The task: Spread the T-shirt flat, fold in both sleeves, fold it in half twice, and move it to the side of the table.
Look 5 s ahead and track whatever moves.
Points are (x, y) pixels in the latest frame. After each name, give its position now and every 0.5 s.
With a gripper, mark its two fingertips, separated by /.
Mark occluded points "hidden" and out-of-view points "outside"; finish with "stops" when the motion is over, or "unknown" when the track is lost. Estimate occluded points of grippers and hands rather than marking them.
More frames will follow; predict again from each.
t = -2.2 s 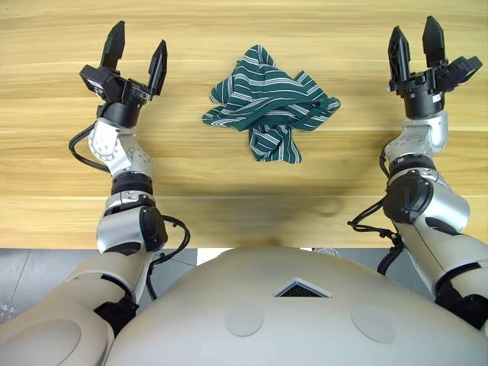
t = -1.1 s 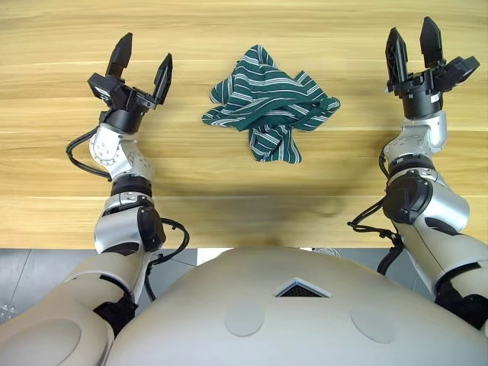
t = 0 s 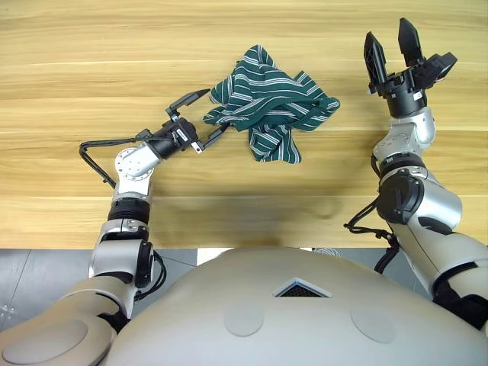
green striped T-shirt: (268, 104) (268, 104) (268, 104) (269, 103) (270, 104) (270, 104) (270, 103) (275, 91) (288, 45) (270, 13) (265, 36)
left gripper: (210, 89)/(230, 124) (202, 89)/(220, 120) (218, 112)/(227, 139) (216, 99)/(225, 116) (224, 113)/(227, 117) (222, 113)/(225, 117) (221, 106)/(224, 111) (218, 80)/(221, 86) outside outside (195, 93)/(198, 98)
right gripper: (370, 31)/(403, 18) (367, 32)/(400, 18) (359, 35)/(393, 19) (351, 68)/(378, 41) (338, 116)/(352, 75) (326, 117)/(332, 85) (319, 116)/(324, 102) (326, 96)/(326, 88) outside outside (352, 88)/(358, 82)

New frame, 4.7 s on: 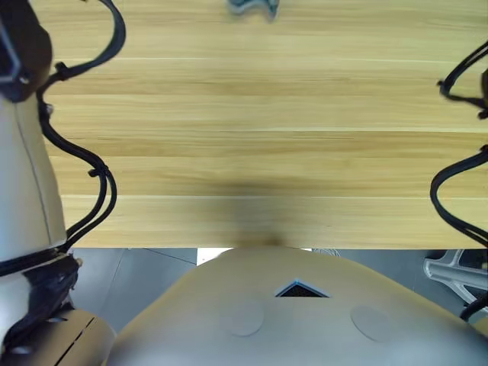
green striped T-shirt: (254, 4) (272, 58) (295, 67) (297, 56) (269, 16) (274, 91) (268, 136) (269, 153) (270, 155) (270, 155) (277, 144)
left gripper: outside (195, 93)/(198, 98) outside outside outside (220, 176)/(221, 181) (200, 199)/(201, 205) (183, 150)/(187, 177) (195, 88)/(205, 107) (209, 70)/(221, 83) (197, 66)/(210, 79)
right gripper: outside (352, 88)/(358, 82) outside outside outside (366, 153)/(368, 146) (351, 187)/(352, 178) (359, 184)/(359, 153) (308, 105)/(315, 75) (273, 73)/(278, 61) (304, 65)/(308, 58)

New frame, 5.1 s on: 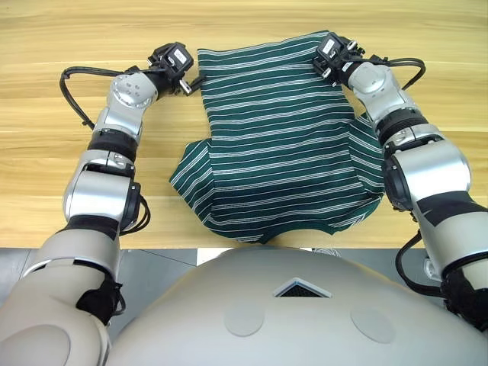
green striped T-shirt: (278, 142) (278, 141) (265, 129) (260, 123) (267, 125) (275, 127) (276, 126) (279, 125) stops
left gripper: (194, 65)/(207, 77) (177, 0)/(207, 0) (155, 86)/(182, 85) (141, 146)/(167, 145) (151, 157)/(175, 156) (170, 156)/(188, 156) (189, 151)/(197, 153) (211, 134)/(218, 136) (242, 143)/(247, 146) (262, 157)/(272, 170) (259, 133)/(281, 153)
right gripper: (313, 63)/(316, 56) (293, 36)/(311, 8) (274, 89)/(284, 64) (267, 123)/(271, 100) (281, 128)/(283, 104) (292, 124)/(296, 99) (294, 116)/(299, 91) (299, 114)/(305, 88) (300, 116)/(307, 90) (295, 119)/(302, 93) (307, 121)/(317, 97)

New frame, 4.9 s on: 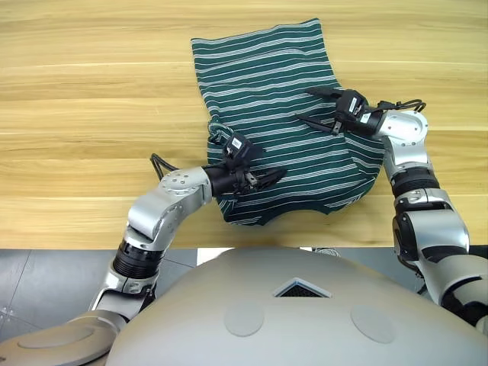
left gripper: (266, 150)/(287, 170) (231, 66)/(255, 83) (212, 51)/(236, 66) (209, 65)/(232, 78) (212, 64)/(235, 79) (217, 51)/(240, 68) (220, 30)/(246, 50) (224, 8)/(251, 32) (193, 42)/(220, 71) (146, 108)/(172, 143) (178, 163)/(185, 198)
right gripper: (295, 115)/(304, 90) (354, 142)/(369, 126) (375, 144)/(389, 135) (374, 133)/(382, 128) (342, 139)/(347, 136) (328, 151)/(332, 142) (340, 159)/(343, 143) (352, 166)/(354, 144) (355, 173)/(353, 142) (350, 177)/(342, 137) (339, 182)/(334, 163)

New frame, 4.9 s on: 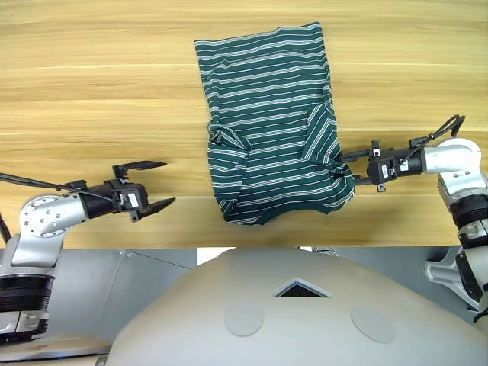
green striped T-shirt: (272, 124) (273, 127) (273, 128) (273, 129) (272, 129) (271, 113) (264, 99) (259, 88) stops
left gripper: (167, 164)/(175, 198) (220, 162)/(223, 195) (224, 177)/(224, 195) (224, 181)/(224, 189) (221, 167)/(221, 175) (210, 119)/(210, 126) (200, 94)/(201, 100) (192, 75)/(196, 79) (184, 71)/(197, 76) (163, 65)/(187, 72) (156, 54)/(187, 68)
right gripper: (340, 181)/(334, 159) (335, 184)/(334, 176) (332, 186)/(330, 178) (333, 183)/(331, 174) (342, 171)/(339, 161) (352, 130)/(350, 118) (333, 108)/(333, 98) (317, 91)/(321, 80) (318, 91)/(326, 67) (314, 92)/(320, 57) (296, 104)/(294, 71)

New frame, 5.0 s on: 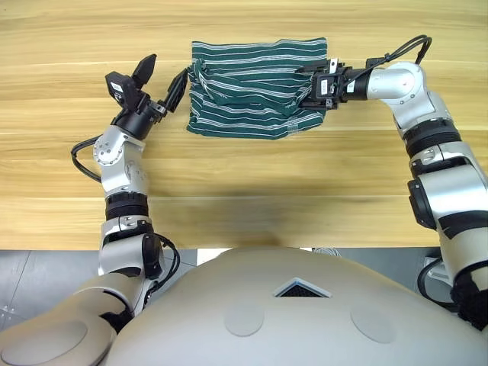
green striped T-shirt: (258, 88) (258, 88) (259, 88) (273, 100) (287, 113) (300, 126) (297, 121) (278, 129) stops
left gripper: (156, 54)/(187, 68) (169, 59)/(198, 75) (174, 60)/(205, 76) (150, 41)/(186, 55) (127, 22)/(167, 35) (104, 3)/(148, 14) (111, 0)/(159, 8) (117, 0)/(163, 10) (158, 74)/(187, 107) (195, 131)/(204, 176) (219, 141)/(218, 183)
right gripper: (296, 104)/(294, 71) (296, 81)/(297, 67) (336, 32)/(339, 25) (327, 70)/(332, 64) (317, 109)/(324, 102) (307, 147)/(316, 141) (309, 77)/(311, 72) (260, 87)/(262, 82) (313, 135)/(315, 119) (339, 168)/(339, 143) (330, 178)/(324, 151)

